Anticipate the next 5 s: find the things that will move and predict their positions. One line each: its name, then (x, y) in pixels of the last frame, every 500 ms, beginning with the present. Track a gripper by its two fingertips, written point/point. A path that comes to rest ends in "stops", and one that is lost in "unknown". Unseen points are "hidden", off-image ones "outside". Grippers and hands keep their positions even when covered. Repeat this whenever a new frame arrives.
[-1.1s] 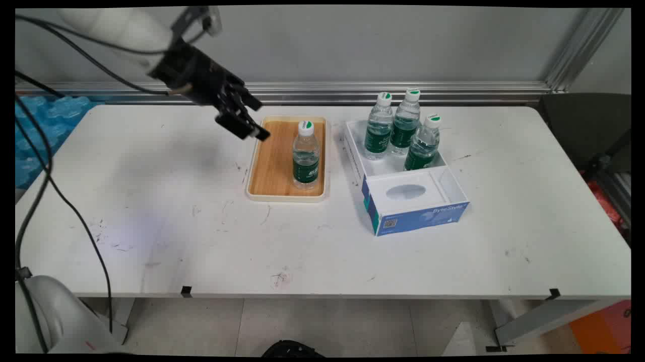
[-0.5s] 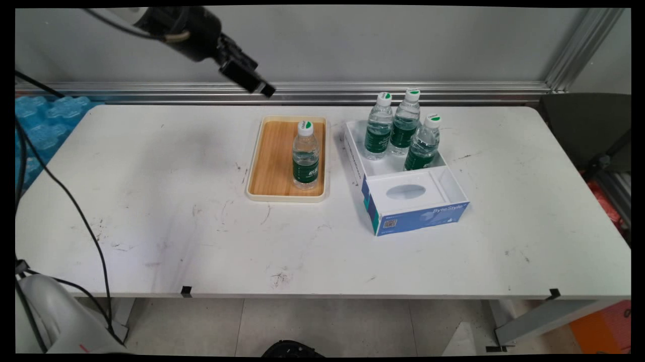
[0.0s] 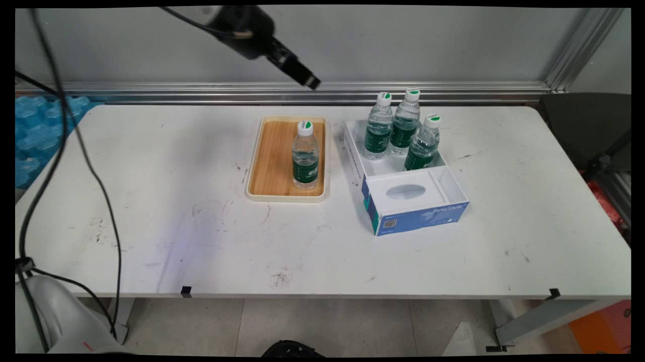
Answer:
water bottle with green label: (378, 128) (378, 128) (378, 128) (378, 128) (377, 122) (375, 113) (372, 97) (357, 67) (326, 44) (313, 44) (314, 63)
black robot gripper: (316, 85)/(299, 64) (356, 105)/(346, 87) (379, 123)/(372, 103) (389, 132)/(385, 110) (389, 128)/(387, 108) (387, 119)/(385, 103) (383, 103)/(382, 91) (369, 71)/(368, 61) (341, 43)/(339, 34) (326, 43)/(325, 34) (324, 67)/(324, 57)

